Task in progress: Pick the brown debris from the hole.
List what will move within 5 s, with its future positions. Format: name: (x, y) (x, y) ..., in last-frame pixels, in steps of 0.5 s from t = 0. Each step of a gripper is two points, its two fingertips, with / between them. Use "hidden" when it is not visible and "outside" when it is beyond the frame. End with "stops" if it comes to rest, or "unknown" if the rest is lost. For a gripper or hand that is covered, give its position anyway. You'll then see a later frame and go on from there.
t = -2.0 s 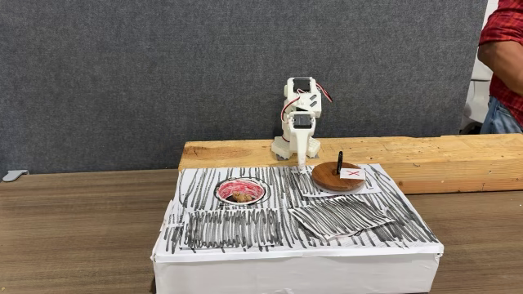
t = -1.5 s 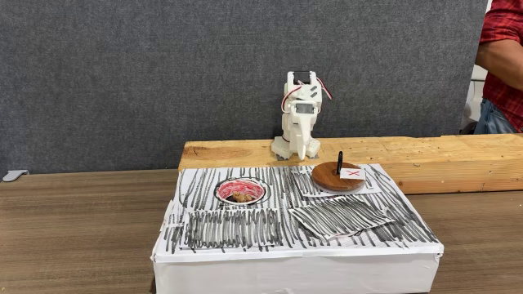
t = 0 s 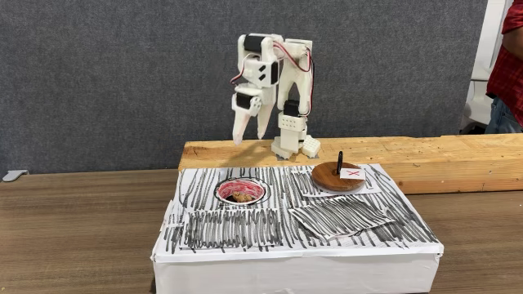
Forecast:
white robot gripper: (237, 145)/(260, 139) (226, 160)/(251, 151) (216, 176)/(243, 164) (223, 180)/(249, 166) (227, 187)/(252, 171) (228, 193)/(252, 175) (224, 184)/(250, 171) (227, 180)/(253, 169) (230, 178)/(255, 169) (232, 185)/(257, 174) (234, 190)/(258, 179)

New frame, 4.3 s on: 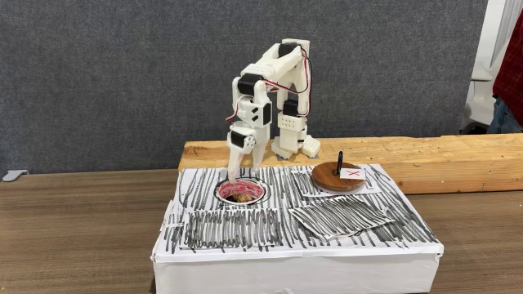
white robot gripper: (231, 183)/(257, 172) (233, 188)/(257, 177) (234, 192)/(258, 181) (234, 196)/(258, 185) (234, 199)/(258, 188) (235, 200)/(257, 189) (237, 201)/(256, 192) (242, 202)/(254, 196) (246, 204)/(251, 199) stops

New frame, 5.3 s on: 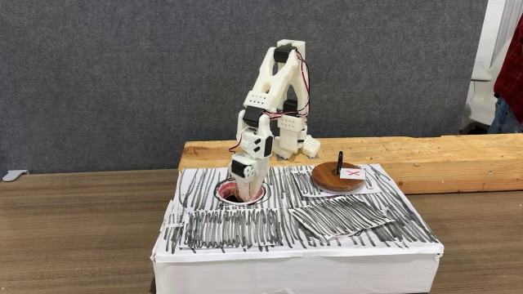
brown debris lump: (242, 197) (241, 196) (239, 197) (237, 196) (238, 193) (246, 189) (280, 178) (314, 168) (317, 185) (303, 200) (300, 203)
white robot gripper: (247, 204)/(251, 200) (234, 206)/(250, 200) (228, 205)/(248, 201) (226, 203)/(244, 201) (233, 201)/(243, 200) (247, 197)/(250, 196) (287, 183)/(288, 181) (328, 169)/(327, 166) (338, 169)/(336, 164) (344, 163)/(337, 165) (346, 162)/(337, 165)

